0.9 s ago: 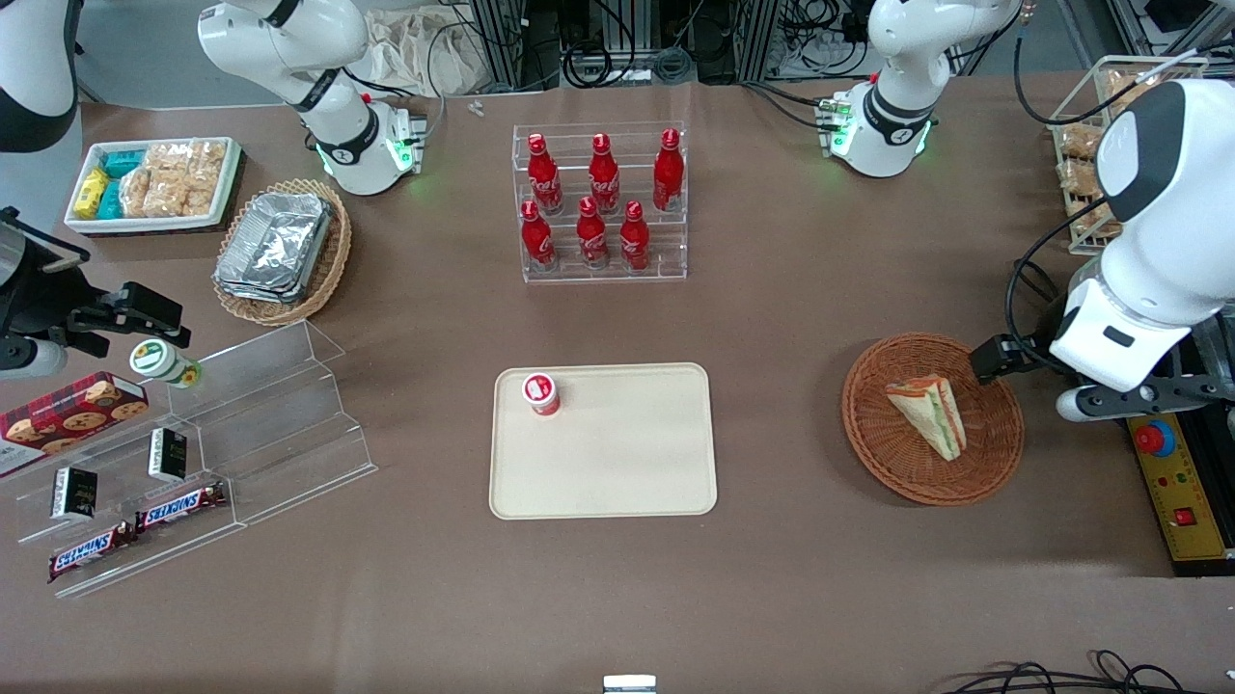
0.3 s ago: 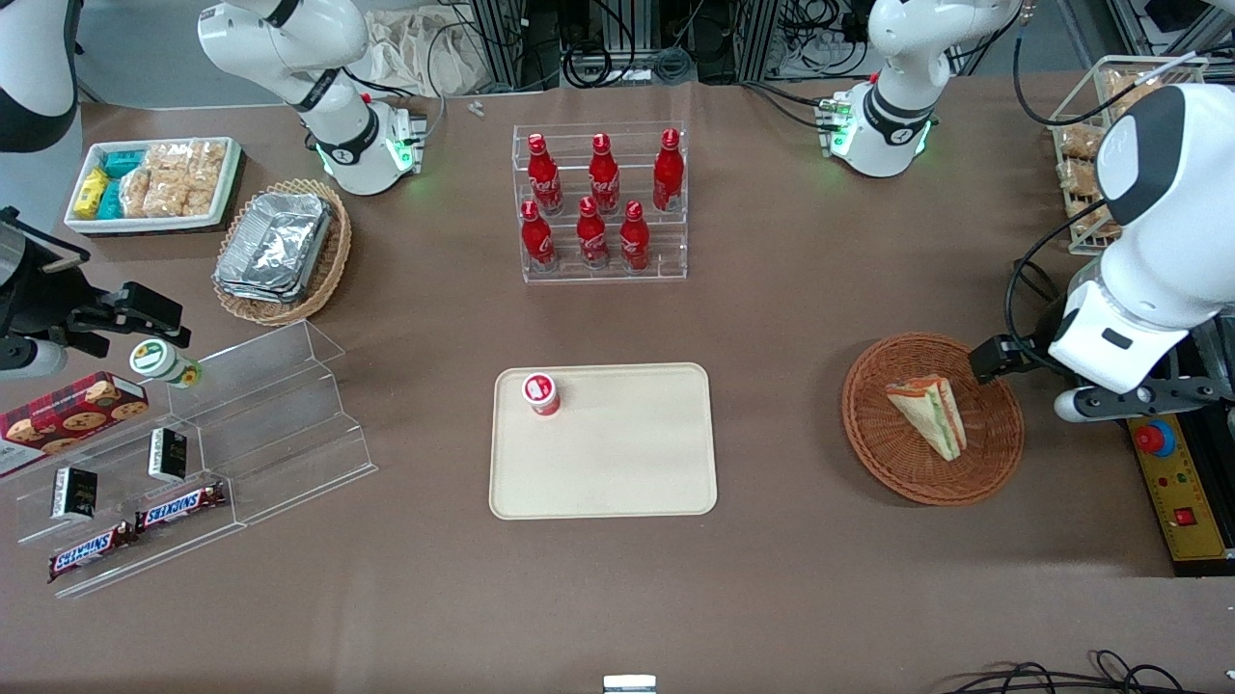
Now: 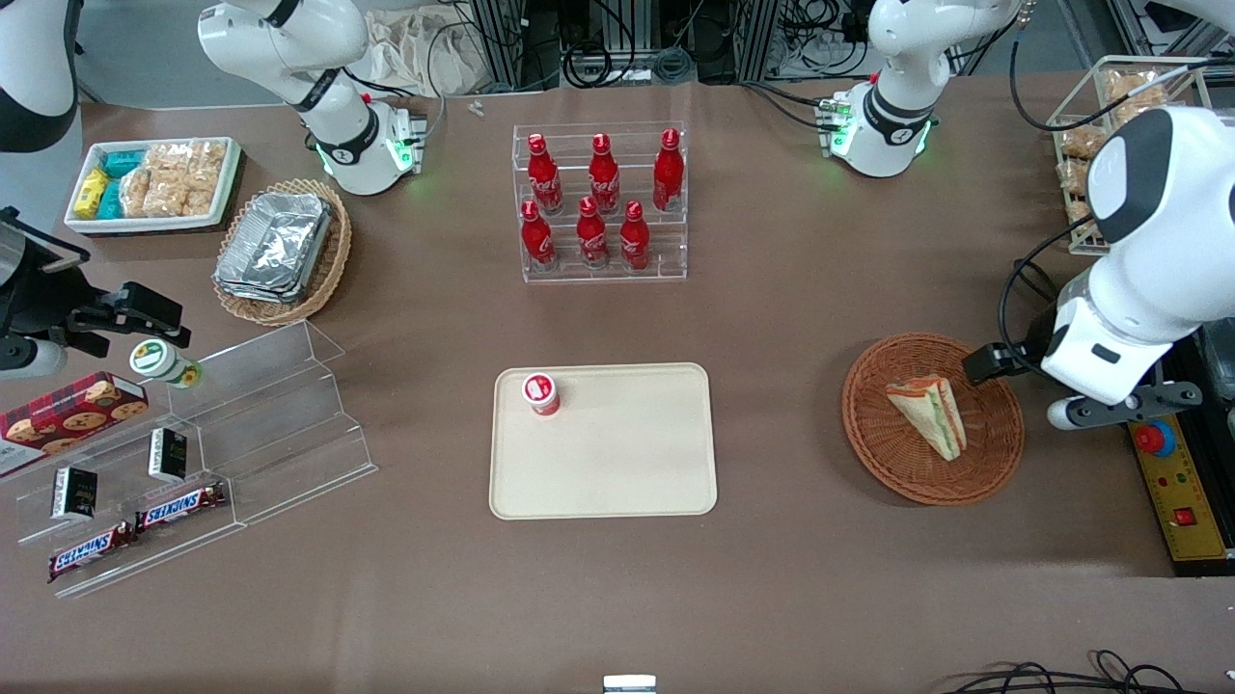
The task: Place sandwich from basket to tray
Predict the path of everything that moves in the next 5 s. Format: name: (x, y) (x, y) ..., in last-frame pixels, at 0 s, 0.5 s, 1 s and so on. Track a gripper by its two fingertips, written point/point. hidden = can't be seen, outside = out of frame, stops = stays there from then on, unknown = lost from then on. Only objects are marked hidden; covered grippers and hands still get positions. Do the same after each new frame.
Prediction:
triangular sandwich: (930, 413) (930, 413) (930, 413) (930, 413) (930, 413) (933, 413) (949, 410) (999, 397) (1019, 391) (930, 403) (791, 436)
gripper: (973, 382)/(1042, 370) (946, 408)/(1000, 382) (931, 412)/(975, 385) (921, 403)/(964, 378) (919, 410)/(960, 386) (920, 411)/(950, 394) (932, 409)/(948, 401) (995, 392)/(1012, 386) (1031, 378)/(1045, 376) (928, 385)/(941, 386) (770, 419)/(781, 420)

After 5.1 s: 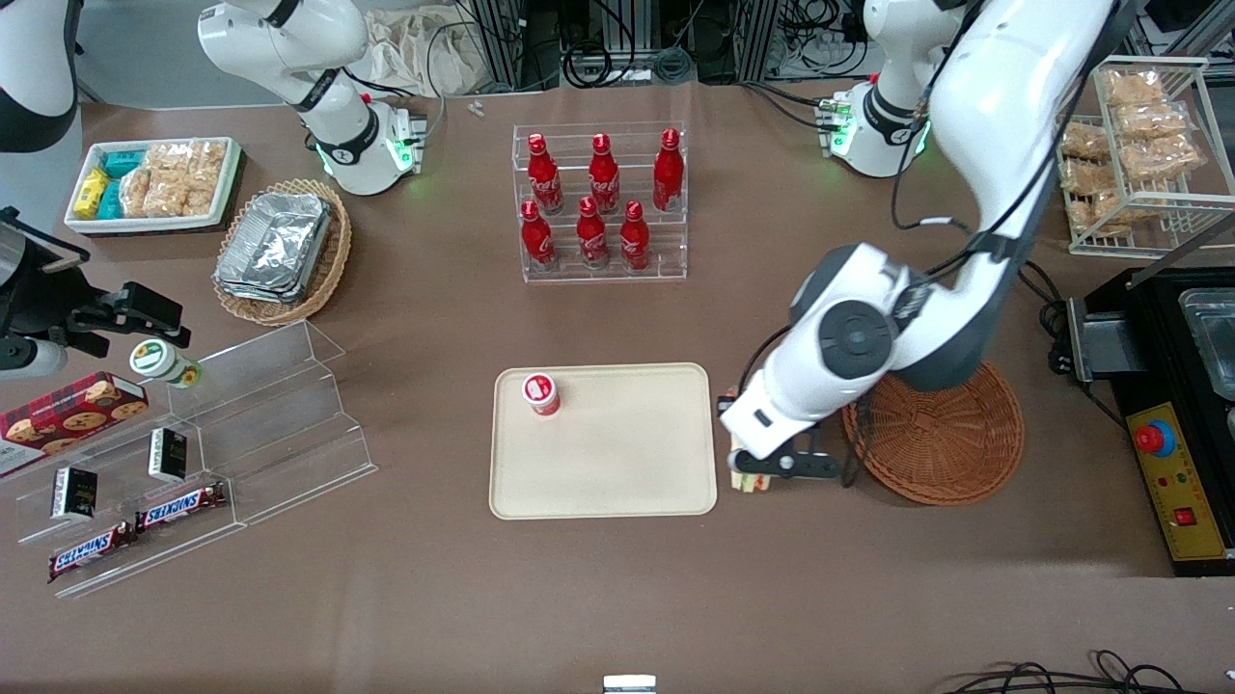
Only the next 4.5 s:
triangular sandwich: (753, 447) (702, 457) (690, 449) (677, 441) (666, 433) stops
gripper: (743, 427)/(754, 428) (692, 440)/(702, 440) (681, 448)/(691, 448) (660, 426)/(669, 427) (661, 419)/(676, 420) (647, 416)/(697, 417) (674, 428)/(730, 422) (790, 411)/(857, 397) (920, 351)/(993, 338) (952, 319)/(1022, 316)

